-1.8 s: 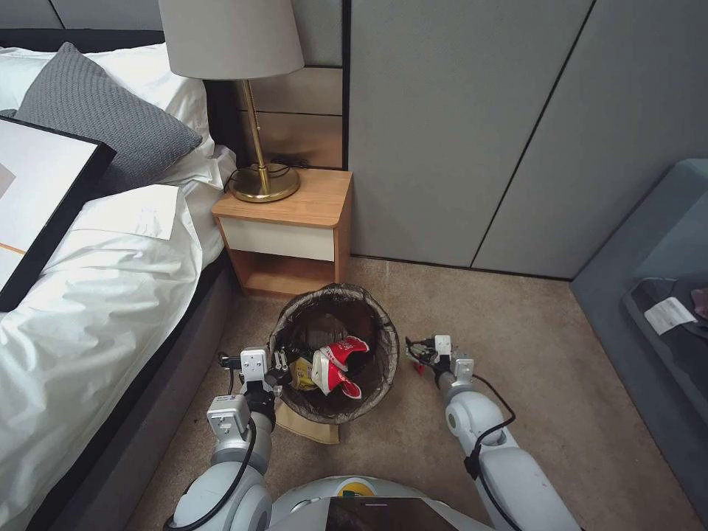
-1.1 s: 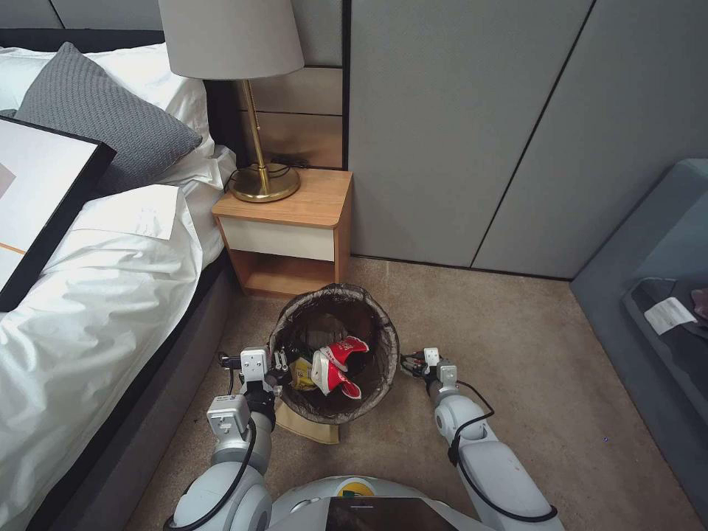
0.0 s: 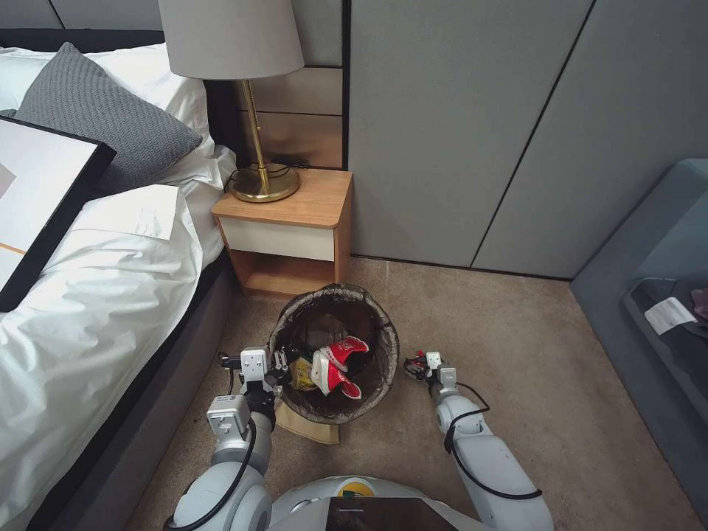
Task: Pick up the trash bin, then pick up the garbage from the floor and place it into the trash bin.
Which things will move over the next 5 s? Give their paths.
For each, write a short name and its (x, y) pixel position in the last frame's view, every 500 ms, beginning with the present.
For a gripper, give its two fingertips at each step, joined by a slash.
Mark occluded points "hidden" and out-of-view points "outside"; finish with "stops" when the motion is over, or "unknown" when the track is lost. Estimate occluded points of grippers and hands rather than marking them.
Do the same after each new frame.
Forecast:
small red wrapper: (420, 358) (420, 355) (419, 353) (391, 318) (363, 283) (322, 331) (323, 355) (316, 392) stops
robot's right gripper: (435, 357)/(406, 358) (425, 359)/(413, 360) (420, 359)/(420, 359) (421, 348)/(421, 348) (387, 277)/(386, 277) (328, 355)/(328, 355) (330, 347)/(323, 360) (340, 332)/(319, 369) (366, 299)/(332, 339) (474, 303)/(420, 306) (486, 311)/(432, 314)

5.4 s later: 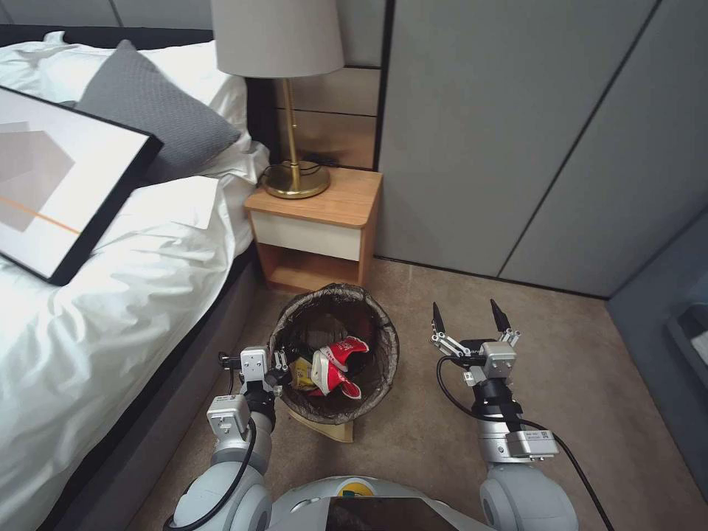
crumpled white tissue: hidden (425, 371) (470, 398) (471, 398) (472, 398) (472, 398) (472, 398) (474, 397) (476, 393) (478, 390) (447, 315)
brown paper bag: (322, 419) (357, 418) (396, 424) stops
robot's right gripper: (491, 303)/(437, 305) (490, 301)/(436, 303) (491, 296)/(437, 298) (498, 296)/(443, 298) (494, 355)/(450, 353) (500, 388)/(460, 384) (502, 392)/(463, 387) (497, 394)/(465, 388) (481, 399)/(471, 398) (478, 394)/(477, 394) (457, 315)/(456, 315)

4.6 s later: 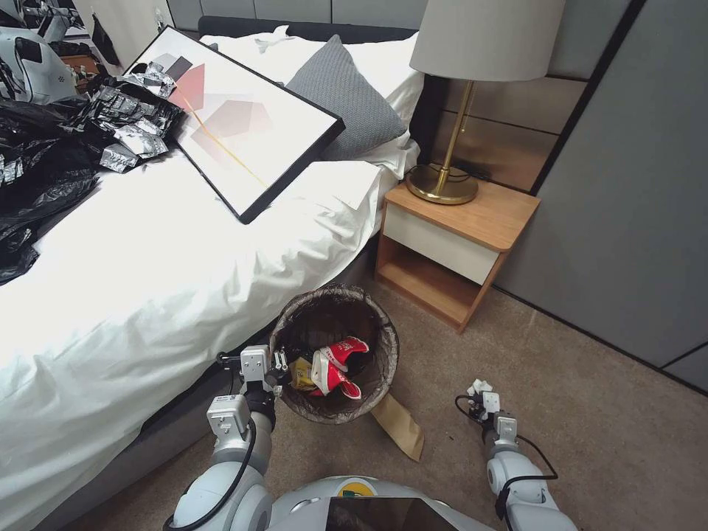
crumpled white tissue: (479, 389) (439, 296) (393, 315) (346, 333) (322, 366) (318, 386) stops
brown paper bag: (397, 424) (397, 424) (397, 424) (397, 424) (397, 424) (397, 424) (397, 424) (397, 423) (396, 416) (395, 398) (393, 381)
robot's right gripper: (478, 394)/(478, 394) (439, 299)/(439, 299) (348, 342)/(348, 343) (336, 351)/(335, 351) (345, 336)/(329, 362) (358, 324)/(327, 369) (440, 282)/(391, 296) (482, 311)/(430, 314) (476, 308)/(425, 314) (479, 303)/(427, 309) (481, 300)/(429, 305)

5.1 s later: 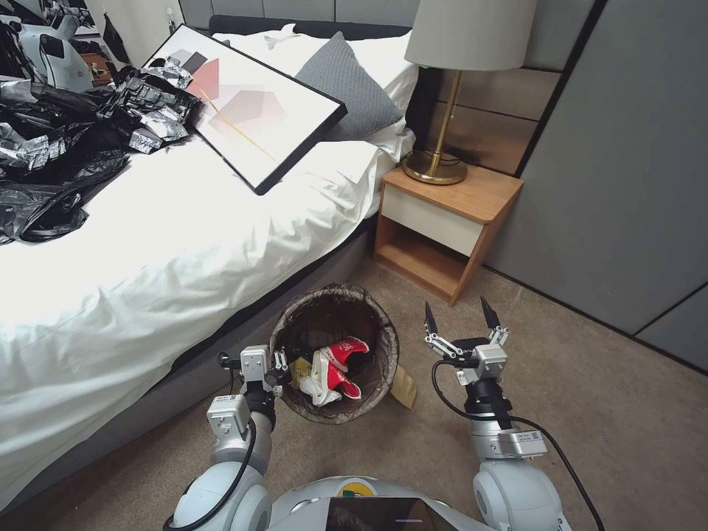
brown paper bag: (393, 377) (406, 383) (428, 392) (433, 394) (433, 394) (433, 394) (434, 394) (435, 390) (437, 387) (437, 369) (435, 328)
robot's right gripper: (481, 300)/(429, 305) (483, 296)/(430, 303) (483, 294)/(429, 302) (475, 295)/(427, 306) (450, 323)/(415, 335) (438, 365)/(410, 380) (444, 386)/(416, 401) (441, 385)/(424, 393) (438, 382)/(429, 386) (435, 365)/(431, 367) (434, 305)/(431, 306)

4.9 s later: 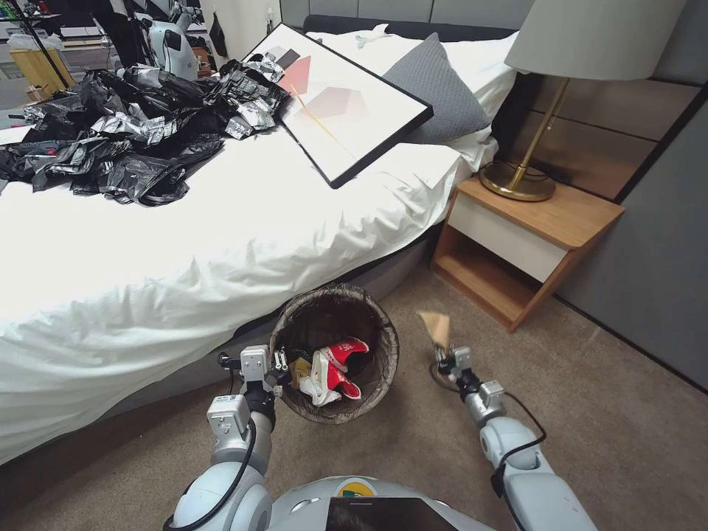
brown paper bag: (438, 335) (421, 301) (358, 345) (350, 339) (341, 334) (339, 341) (335, 340) (331, 334) stops
robot's right gripper: (435, 327)/(432, 328) (402, 283)/(399, 288) (345, 338)/(342, 342) (337, 333)/(334, 337) (333, 325)/(325, 337) (341, 316)/(318, 349) (350, 317)/(324, 358) (370, 286)/(335, 326) (452, 270)/(401, 285) (485, 280)/(430, 290) (493, 273)/(439, 282)

